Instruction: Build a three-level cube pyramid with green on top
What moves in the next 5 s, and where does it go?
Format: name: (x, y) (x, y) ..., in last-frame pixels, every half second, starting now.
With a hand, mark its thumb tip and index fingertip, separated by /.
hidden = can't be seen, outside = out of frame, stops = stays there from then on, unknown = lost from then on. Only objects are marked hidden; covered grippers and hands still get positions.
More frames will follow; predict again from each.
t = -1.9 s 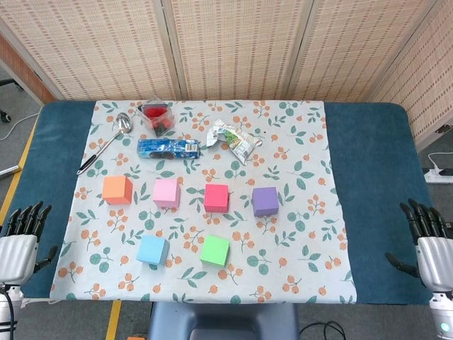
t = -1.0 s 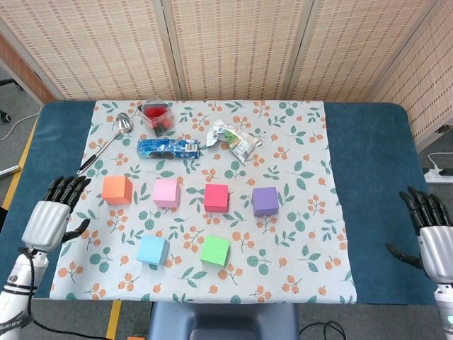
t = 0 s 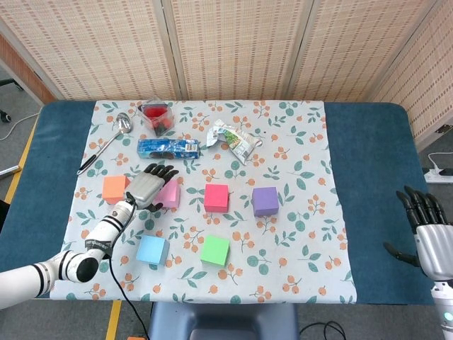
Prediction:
pink cube: (166, 193) (166, 193) (171, 192) (183, 194) (190, 195) (192, 196) (194, 197) stops
left robot hand: (162, 205)/(178, 171) (161, 204)/(175, 171) (166, 203)/(179, 172) (178, 205)/(192, 176) (184, 205)/(199, 176) (188, 206)/(202, 177) (190, 207)/(205, 178) (191, 206)/(206, 177) (192, 207)/(208, 175) (192, 209)/(208, 177) (177, 203)/(192, 169)
right robot hand: (384, 244)/(397, 192) (382, 244)/(394, 193) (383, 244)/(396, 193) (387, 245)/(401, 193) (390, 245)/(404, 193) (392, 245)/(408, 195) (394, 246)/(410, 195) (396, 246)/(412, 195) (397, 247)/(414, 196) stops

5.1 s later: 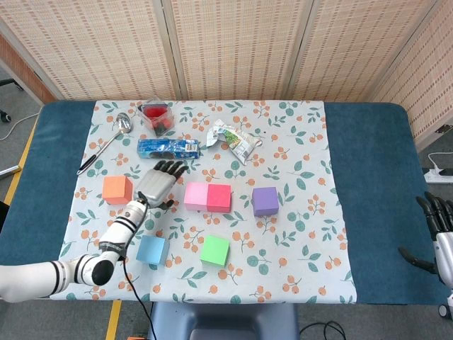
orange cube: (117, 190) (117, 190) (117, 190) (118, 188) (134, 188) (164, 192) (171, 194) (173, 194) stops
left robot hand: (173, 202)/(188, 167) (126, 200)/(138, 165) (115, 203)/(123, 169) (113, 200)/(120, 168) (129, 199)/(135, 173) (158, 202)/(169, 176) (167, 204)/(176, 177) (170, 205)/(178, 178) (171, 205)/(180, 178) stops
right robot hand: (399, 248)/(416, 198) (390, 244)/(403, 191) (385, 243)/(396, 191) (382, 245)/(393, 193) (381, 246)/(392, 194) (386, 247)/(399, 196) (391, 248)/(405, 196) (393, 246)/(407, 195) (395, 246)/(411, 195) stops

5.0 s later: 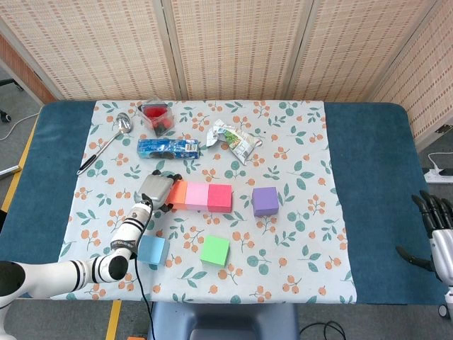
pink cube: (197, 196) (198, 197) (200, 197) (200, 196) (200, 196) (200, 196) (201, 196) (204, 196) stops
red cube: (219, 198) (220, 198) (222, 199) (223, 199) (223, 199) (223, 199) (224, 199) (227, 199) stops
left robot hand: (173, 205)/(182, 178) (173, 206)/(183, 173) (175, 208)/(186, 174) (174, 208)/(185, 174) (167, 207)/(177, 173) (154, 199)/(164, 163) (162, 195)/(173, 160) (169, 197)/(182, 163) (167, 198)/(179, 163) (158, 209)/(171, 175) (152, 240)/(172, 209)
right robot hand: (396, 247)/(413, 195) (398, 247)/(414, 195) (399, 247)/(415, 195) (399, 248)/(415, 196) (399, 248)/(415, 196) (397, 247)/(413, 196) (393, 246)/(409, 195) (395, 246)/(411, 195) (396, 246)/(411, 195) (394, 245)/(408, 192) (388, 240)/(401, 187)

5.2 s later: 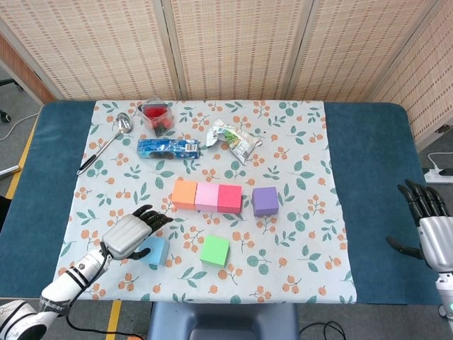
light blue cube: (153, 250) (153, 250) (154, 249) (152, 224) (167, 196) (191, 187) (196, 187) (198, 188) (195, 189) stops
left robot hand: (150, 250)/(173, 220) (143, 264)/(167, 231) (144, 263)/(164, 233) (145, 238)/(158, 207) (160, 209)/(173, 179) (184, 198)/(198, 169) (192, 198)/(204, 168) (194, 200)/(206, 171) (191, 201)/(203, 172) stops
right robot hand: (386, 238)/(399, 186) (385, 238)/(396, 186) (384, 238)/(395, 186) (385, 239)/(396, 187) (385, 241)/(397, 189) (386, 243)/(398, 191) (388, 245)/(401, 193) (390, 245)/(404, 194) (389, 245)/(403, 193) (387, 244)/(400, 192) (386, 243)/(398, 191)

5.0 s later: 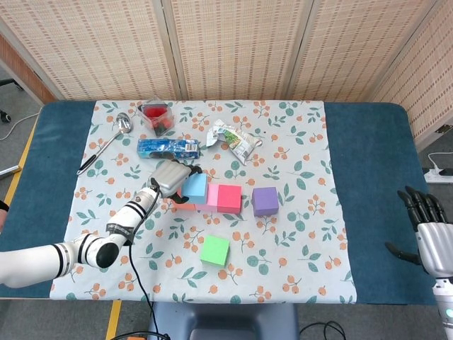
left robot hand: (188, 198)/(202, 171) (189, 198)/(203, 170) (188, 198)/(205, 167) (187, 199)/(205, 166) (186, 201)/(204, 166) (165, 197)/(176, 158) (155, 194)/(161, 156) (160, 196)/(167, 161) (170, 200)/(177, 165) (170, 201)/(178, 166) (158, 198)/(163, 161)
right robot hand: (386, 243)/(398, 191) (387, 243)/(400, 192) (388, 244)/(401, 192) (388, 244)/(401, 192) (388, 245)/(402, 193) (389, 245)/(402, 193) (386, 245)/(398, 193) (384, 245)/(395, 193) (385, 244)/(396, 193) (385, 244)/(397, 193) (375, 242)/(382, 191)

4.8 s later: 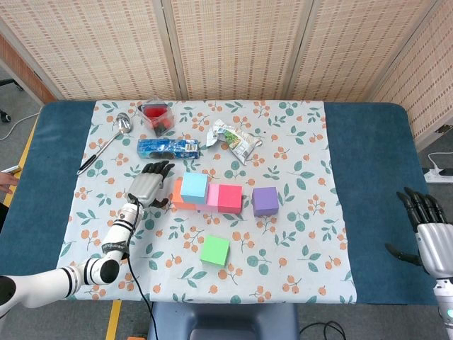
purple cube: (265, 201) (265, 201) (265, 201) (265, 201) (265, 201) (264, 195) (248, 188) (228, 189) (222, 190) (220, 189) (218, 189)
left robot hand: (167, 200)/(174, 164) (139, 193)/(141, 155) (130, 203)/(132, 162) (127, 211)/(130, 170) (129, 217)/(134, 176) (130, 218)/(134, 177) (132, 217)/(137, 176) (133, 218)/(139, 178) stops
right robot hand: (386, 244)/(397, 193) (352, 239)/(351, 187) (303, 229)/(290, 183) (275, 218)/(261, 178) (272, 214)/(259, 182) (269, 206)/(259, 179) (253, 198)/(245, 171) (233, 200)/(225, 172) (226, 200)/(220, 173) (224, 199)/(219, 172) (222, 200)/(217, 173)

